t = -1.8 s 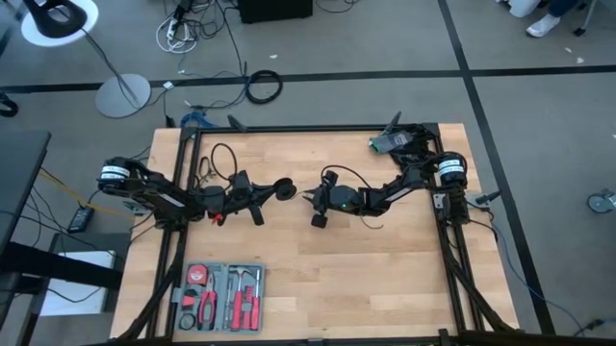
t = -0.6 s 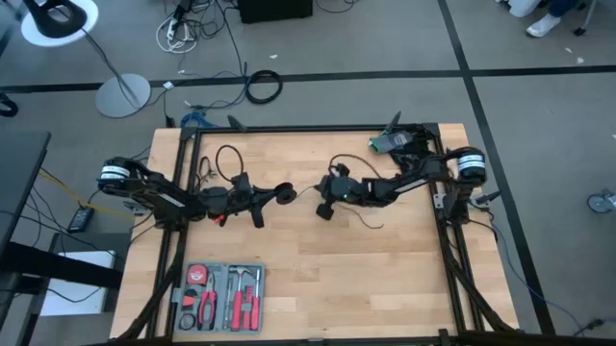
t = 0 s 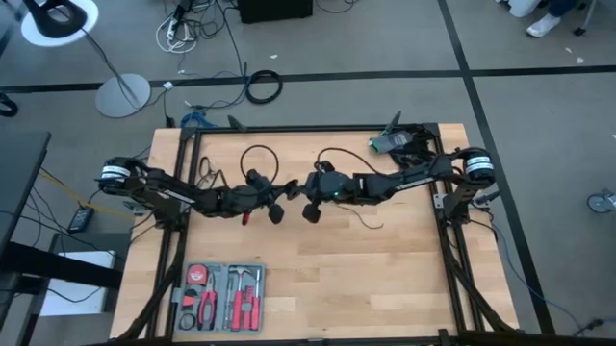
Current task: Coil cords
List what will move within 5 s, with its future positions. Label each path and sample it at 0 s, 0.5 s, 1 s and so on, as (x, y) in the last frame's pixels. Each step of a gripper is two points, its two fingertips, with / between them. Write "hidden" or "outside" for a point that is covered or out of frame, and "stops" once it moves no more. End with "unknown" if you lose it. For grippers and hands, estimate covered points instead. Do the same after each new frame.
black spool: (293, 189) (296, 180) (298, 179) (300, 179) (292, 176) (284, 173) (277, 171) (278, 172) (279, 173) (280, 173) (284, 175)
thin dark cord: (338, 206) (337, 206) (330, 217) (319, 242) (318, 239) (317, 237) (317, 235) (316, 235) (316, 235) stops
robot's left gripper: (287, 187)/(287, 187) (290, 179)/(290, 179) (291, 178)/(291, 178) (294, 178)/(294, 178) (288, 175)/(288, 175) (272, 173)/(272, 173) stops
robot's right gripper: (298, 188)/(298, 188) (293, 196)/(293, 196) (287, 199)/(287, 196) (288, 201)/(288, 201) (291, 203)/(292, 201) (293, 204)/(294, 197) (294, 205)/(295, 198) (292, 204)/(293, 198) (295, 197)/(297, 191) (296, 198)/(298, 193) (286, 199)/(286, 199)

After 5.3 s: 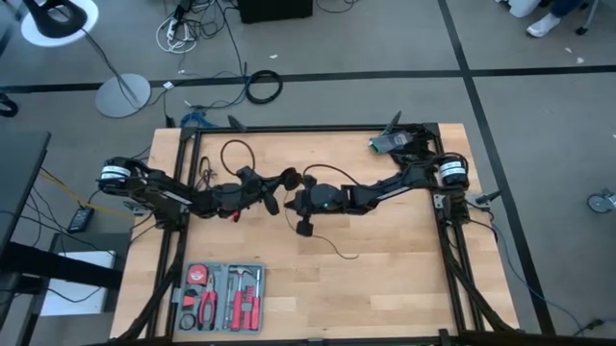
black spool: (291, 179) (294, 178) (295, 179) (295, 180) (295, 180) (281, 184) (278, 191) stops
robot's left gripper: (283, 177)/(283, 177) (286, 177)/(286, 177) (289, 178)/(289, 178) (289, 179)/(289, 179) (287, 177)/(287, 177) (273, 182)/(273, 182) (272, 189)/(272, 189) (272, 190)/(272, 190) stops
robot's right gripper: (285, 205)/(285, 205) (285, 204)/(285, 204) (286, 201)/(286, 201) (288, 200)/(288, 200) (296, 201)/(297, 201) (298, 203)/(298, 202) (302, 203)/(303, 201) (310, 196)/(311, 194) (311, 200)/(312, 198) (311, 210)/(312, 208) (305, 221)/(307, 215)

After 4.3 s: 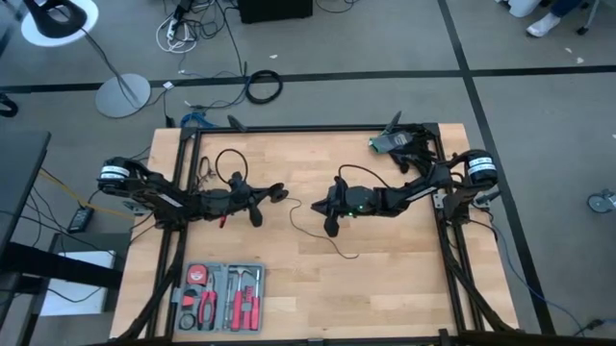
thin dark cord: (310, 234) (310, 233) (311, 233) (311, 233) (311, 233) (312, 233) (314, 231) (319, 215) (319, 195) (308, 197) (302, 207)
robot's right gripper: (312, 206)/(312, 204) (310, 217)/(311, 213) (301, 225)/(302, 218) (297, 229)/(299, 222) (297, 228)/(299, 221) (298, 229)/(299, 223) (302, 228)/(302, 226) (318, 205)/(318, 205) (305, 184)/(305, 184) (291, 178)/(291, 178) (287, 188)/(287, 188)

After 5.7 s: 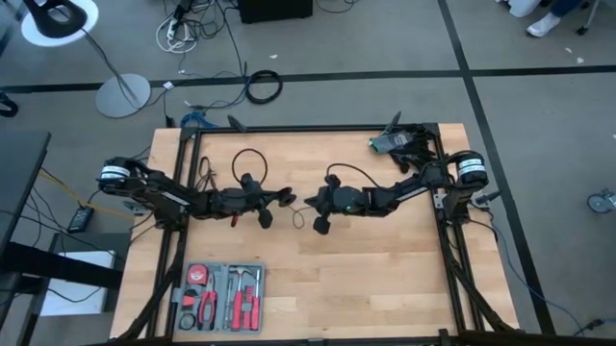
black spool: (287, 197) (291, 194) (292, 189) (293, 188) (293, 187) (293, 186) (292, 187) (292, 190) (296, 186) stops
thin dark cord: (299, 214) (300, 213) (303, 213) (316, 222) (316, 222) (316, 221) (321, 215) (326, 208) (326, 210) (323, 213) (321, 216)
robot's left gripper: (280, 194)/(280, 194) (284, 190)/(284, 190) (285, 186)/(285, 186) (285, 185)/(285, 185) (285, 184)/(285, 184) (284, 183)/(284, 183) (284, 184)/(284, 184) (284, 187)/(284, 187) (290, 182)/(290, 182) stops
robot's right gripper: (305, 202)/(305, 201) (304, 205)/(306, 199) (303, 198)/(306, 191) (300, 212)/(302, 206) (295, 209)/(296, 203) (295, 208)/(295, 207) (309, 196)/(309, 196) (311, 185)/(311, 185) (309, 188)/(309, 188) (300, 185)/(300, 185) (292, 189)/(292, 189)

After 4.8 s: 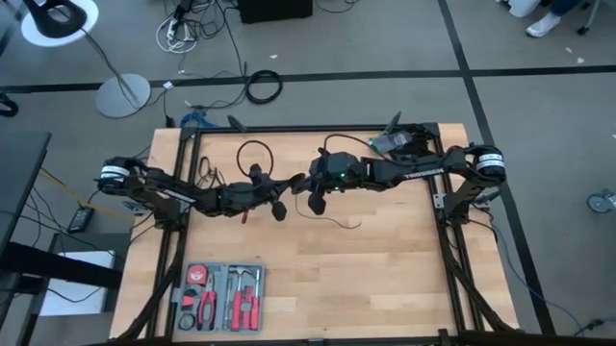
black spool: (298, 184) (297, 181) (297, 176) (292, 173) (286, 172) (288, 171) (290, 170) (292, 169) (292, 170) (291, 173) (287, 181)
thin dark cord: (321, 214) (321, 219) (320, 220) (316, 217) (312, 214) (313, 214) (315, 213) (315, 211) (310, 206) (298, 210) (304, 209)
robot's left gripper: (292, 181)/(292, 181) (291, 182)/(291, 182) (290, 175)/(290, 175) (285, 171)/(285, 171) (278, 173)/(278, 173) (278, 173)/(278, 173) (281, 171)/(281, 171) (283, 169)/(283, 169) (283, 170)/(283, 170) (284, 171)/(284, 171) (279, 181)/(279, 181)
robot's right gripper: (297, 185)/(297, 185) (290, 191)/(291, 189) (293, 202)/(293, 197) (306, 212)/(307, 207) (311, 204)/(313, 199) (304, 190)/(307, 181) (303, 191)/(307, 182) (304, 191)/(306, 184) (297, 188)/(297, 188) (280, 206)/(280, 206) (298, 203)/(298, 203)

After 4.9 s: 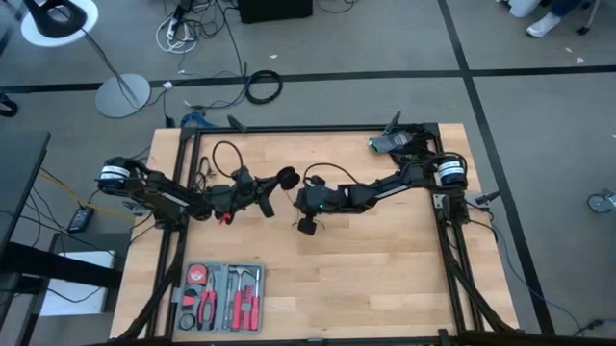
black spool: (289, 179) (281, 191) (281, 198) (277, 197) (277, 198) (277, 198) (278, 197) (280, 191) (287, 183) (293, 183) (282, 185)
thin dark cord: (302, 210) (308, 208) (309, 205) (314, 209) (313, 208) (310, 199) (305, 188) (304, 193) (303, 197) (303, 199) (297, 212)
robot's left gripper: (281, 178)/(281, 178) (274, 193)/(274, 193) (273, 196)/(273, 196) (270, 197)/(270, 197) (270, 197)/(270, 197) (270, 198)/(270, 198) (270, 197)/(270, 197) (274, 191)/(274, 191) (279, 180)/(279, 180) (285, 182)/(285, 182) (274, 185)/(274, 185)
robot's right gripper: (294, 204)/(294, 204) (300, 190)/(300, 190) (297, 189)/(297, 187) (301, 201)/(303, 195) (300, 215)/(302, 206) (308, 199)/(308, 199) (300, 182)/(300, 182) (292, 188)/(292, 188) (289, 196)/(289, 196) (294, 197)/(294, 197) (299, 198)/(300, 195)

